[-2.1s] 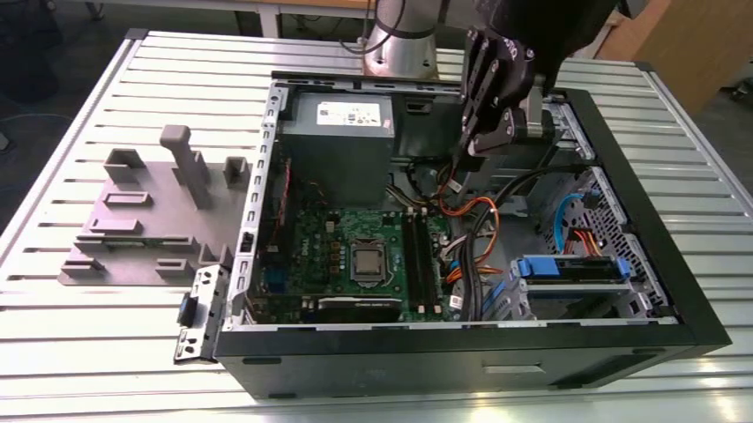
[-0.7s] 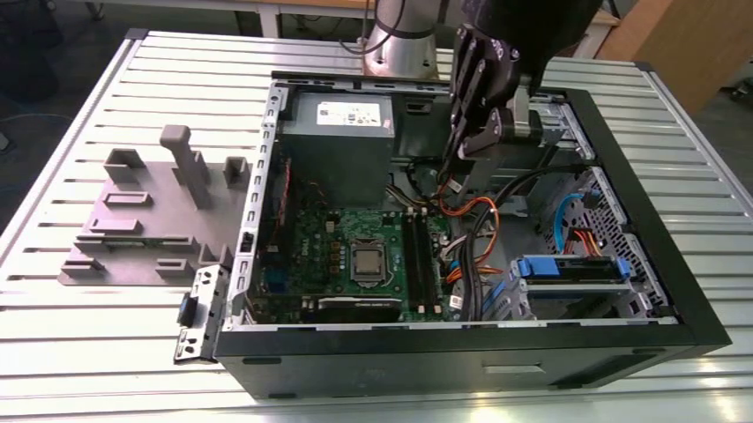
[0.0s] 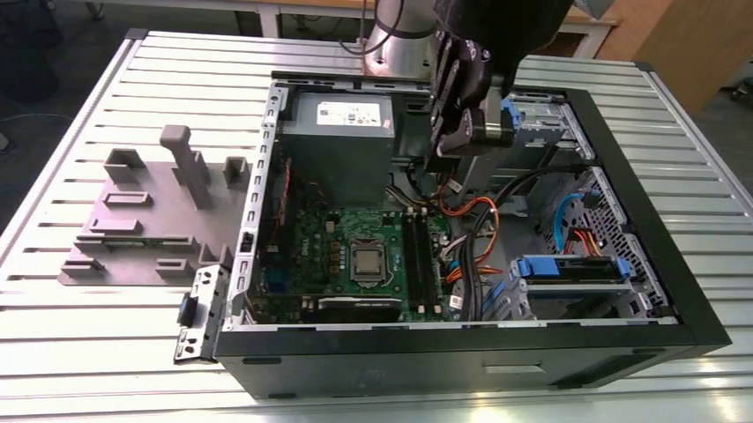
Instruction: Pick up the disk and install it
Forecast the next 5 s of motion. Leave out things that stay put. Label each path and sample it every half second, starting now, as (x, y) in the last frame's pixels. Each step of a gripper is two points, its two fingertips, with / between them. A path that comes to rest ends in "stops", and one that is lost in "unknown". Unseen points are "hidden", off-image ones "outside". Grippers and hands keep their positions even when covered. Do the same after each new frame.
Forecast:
gripper: (446, 159)/(450, 173) (435, 166)/(435, 167) (431, 166)/(431, 167) (430, 166)/(430, 167) (432, 166)/(432, 167) (433, 166)/(434, 167) (437, 166)/(437, 167) (439, 166)/(439, 167) (446, 167)/(446, 167) (458, 167)/(458, 167) (469, 167)/(469, 168)

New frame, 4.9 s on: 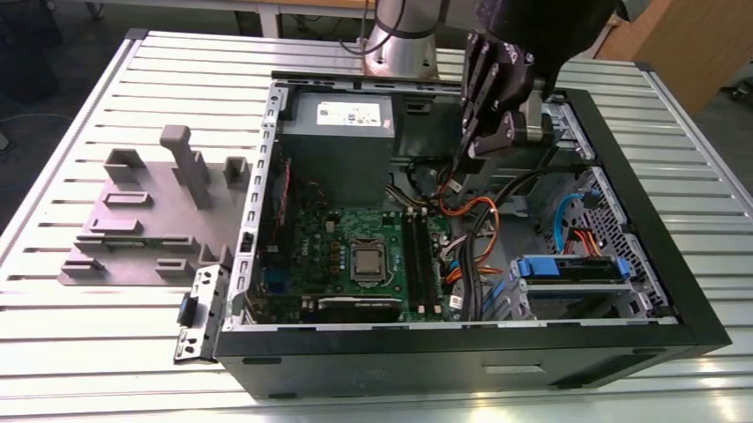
gripper: (467, 167)/(467, 168) (478, 167)/(478, 168) (489, 168)/(489, 168) (497, 168)/(497, 168) (497, 168)/(497, 168) (504, 168)/(504, 169) (521, 170)/(521, 170) (532, 172)/(532, 173) (537, 177)/(537, 178) (542, 185)/(543, 185) (547, 189)/(547, 189)

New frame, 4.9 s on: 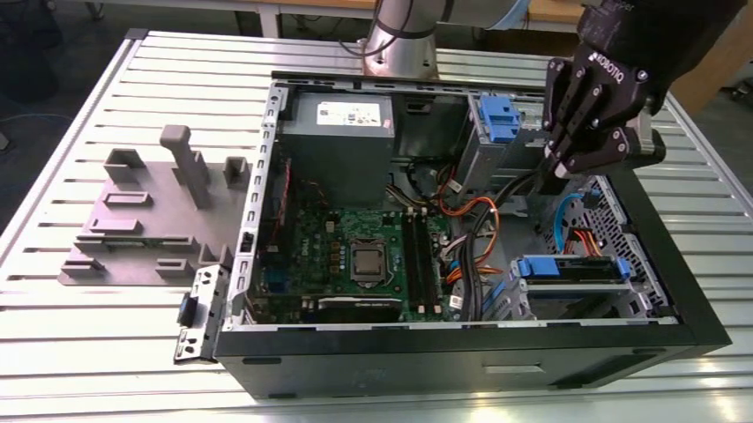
gripper: (546, 188)/(546, 189) (552, 190)/(552, 190) (560, 190)/(560, 191) (567, 191)/(567, 191) (572, 191)/(573, 192) (577, 190)/(577, 191) (581, 187)/(581, 187) stops

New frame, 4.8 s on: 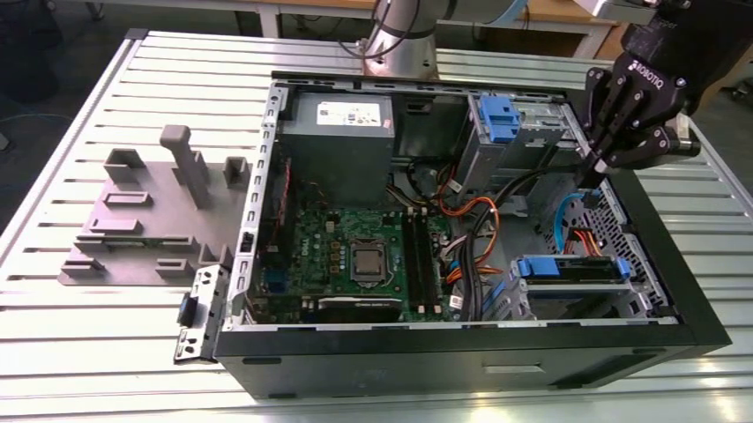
gripper: (585, 183)/(585, 184) (583, 181)/(588, 188) (584, 182)/(591, 192) (582, 182)/(592, 196) (580, 185)/(590, 199) (579, 189)/(589, 203) (580, 194)/(589, 207) (583, 201)/(588, 208) (584, 204)/(589, 211) (583, 207)/(590, 217) (583, 211)/(590, 220)

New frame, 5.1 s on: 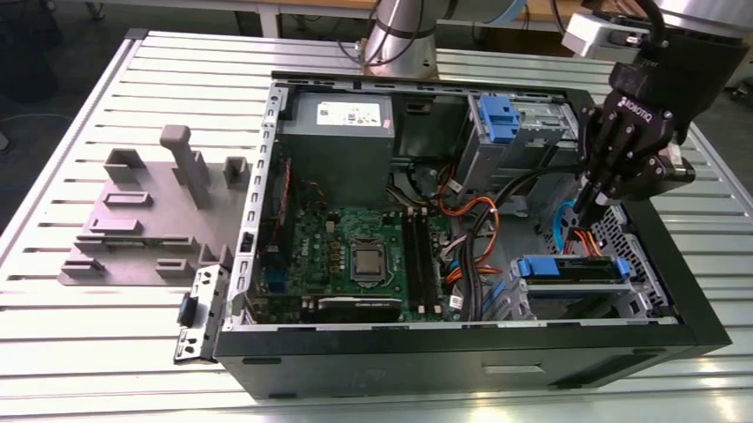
gripper: (584, 213)/(589, 218) (584, 215)/(587, 219) (581, 217)/(584, 221) (580, 222)/(583, 226) (580, 225)/(583, 229) (580, 227)/(583, 231) (581, 233)/(584, 237) (578, 236)/(581, 241) (574, 233)/(576, 237) (568, 222)/(570, 227) (565, 214)/(567, 219)

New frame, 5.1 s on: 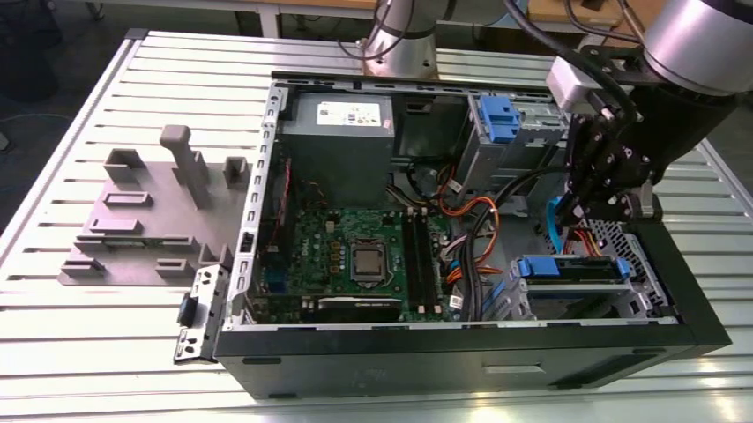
gripper: (565, 215)/(567, 219) (568, 220)/(570, 225) (570, 227)/(572, 232) (571, 228)/(573, 233) (571, 229)/(573, 234) (573, 235)/(575, 240) (576, 240)/(578, 246) (574, 241)/(576, 246) (576, 241)/(578, 247) stops

